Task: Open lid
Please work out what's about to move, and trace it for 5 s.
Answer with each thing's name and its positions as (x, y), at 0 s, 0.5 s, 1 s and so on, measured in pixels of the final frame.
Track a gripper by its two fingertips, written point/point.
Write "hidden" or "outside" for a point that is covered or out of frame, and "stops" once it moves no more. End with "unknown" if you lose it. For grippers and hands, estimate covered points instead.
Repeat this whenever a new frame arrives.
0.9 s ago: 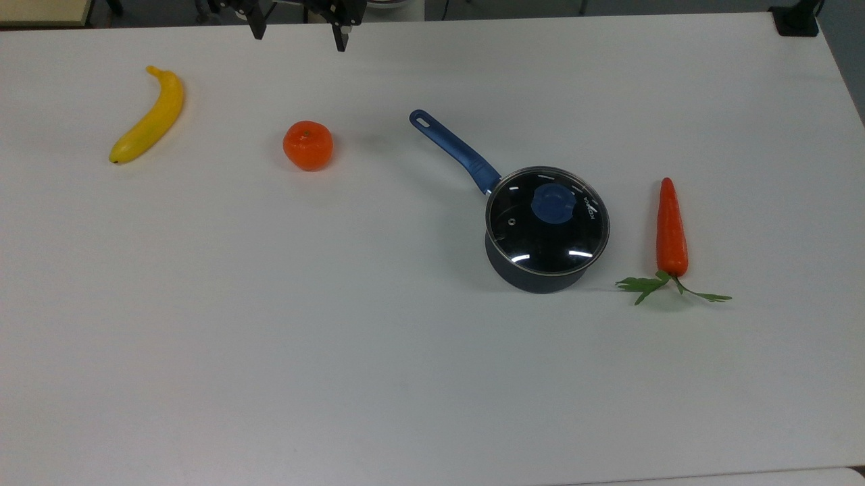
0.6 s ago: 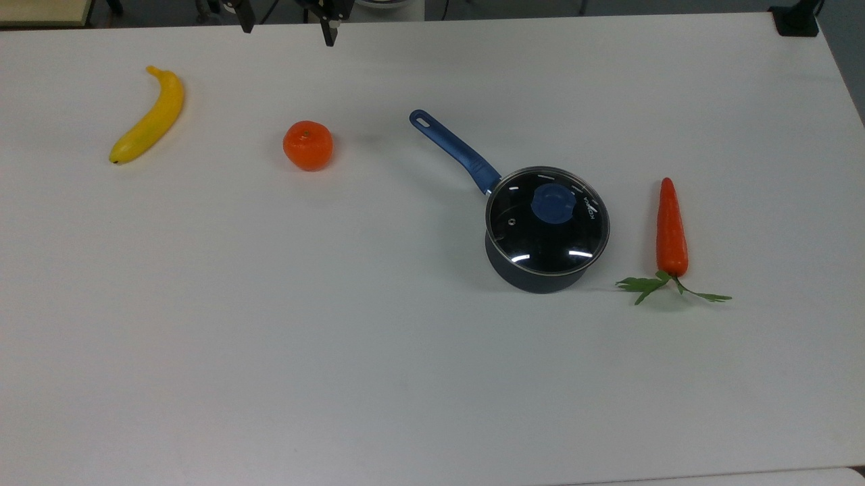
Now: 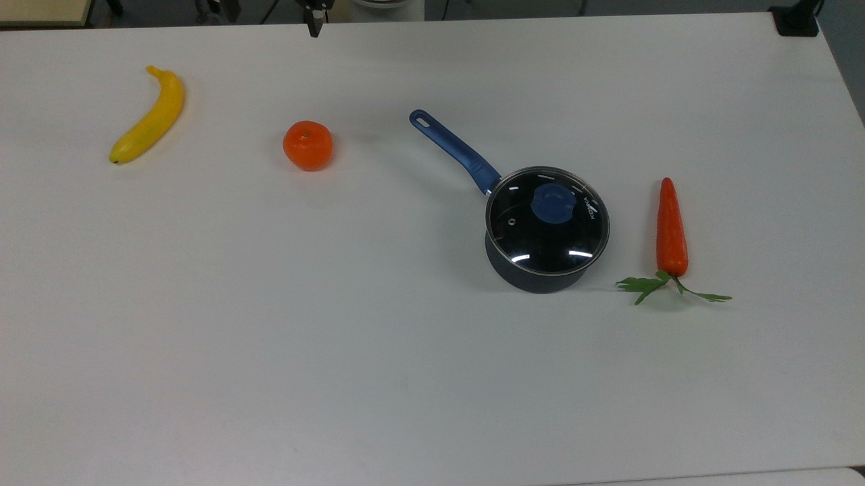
black two-finger gripper: (232, 20)/(315, 35) (229, 40)/(311, 56) (258, 51)/(340, 64) (280, 56)/(359, 69) (337, 79)/(416, 89) (442, 131)/(521, 135) (492, 178)/(567, 182) (517, 194)/(583, 197) (523, 201)/(580, 204) stops

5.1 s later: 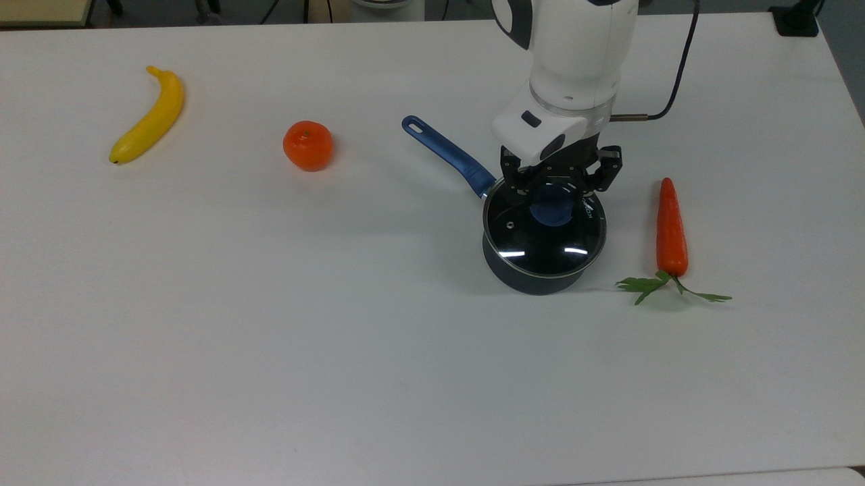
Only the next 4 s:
glass lid with blue knob: (545, 223) (538, 216) (407, 216) (322, 221) (304, 233) (308, 242) stops
black two-finger gripper: (527, 204)/(578, 205) (521, 193)/(571, 196) (388, 193)/(434, 201) (299, 198)/(342, 210) (282, 211)/(322, 223) (287, 221)/(325, 233) (288, 222)/(328, 236) (276, 188)/(332, 205) (261, 84)/(337, 96)

